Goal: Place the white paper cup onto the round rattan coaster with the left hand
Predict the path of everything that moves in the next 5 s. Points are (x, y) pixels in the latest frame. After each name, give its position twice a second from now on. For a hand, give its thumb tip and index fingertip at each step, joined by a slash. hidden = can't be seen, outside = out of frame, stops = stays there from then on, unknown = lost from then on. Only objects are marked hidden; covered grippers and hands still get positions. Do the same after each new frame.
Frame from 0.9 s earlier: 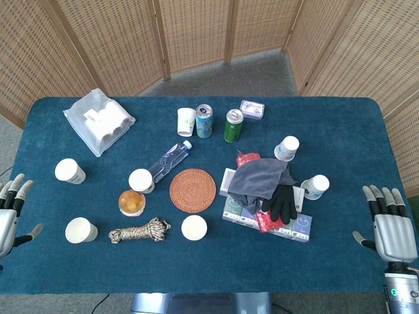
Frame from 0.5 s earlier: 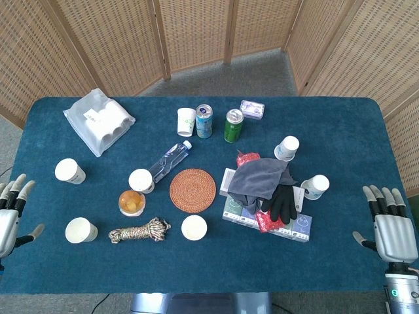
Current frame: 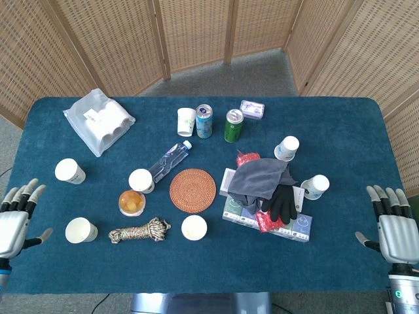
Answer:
white paper cup: (81, 230) (81, 230) (81, 230) (81, 230) (83, 233) (88, 219) (122, 197) (156, 186) (177, 186) (186, 185) (187, 185)
left hand: (50, 230)/(44, 186) (61, 246)/(61, 201) (71, 249)/(75, 205) (78, 248)/(82, 205) (86, 246)/(92, 211) (91, 232)/(95, 197) (125, 211)/(134, 173) (158, 198)/(167, 164) (178, 197)/(188, 166) (187, 197)/(196, 167) (189, 198)/(199, 162)

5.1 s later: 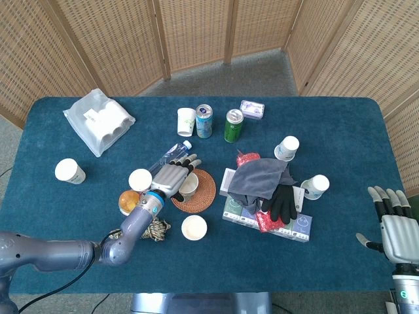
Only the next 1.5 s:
left hand: (189, 198)/(200, 161) (176, 185)/(186, 144) (112, 179)/(118, 134) (42, 203)/(35, 156)

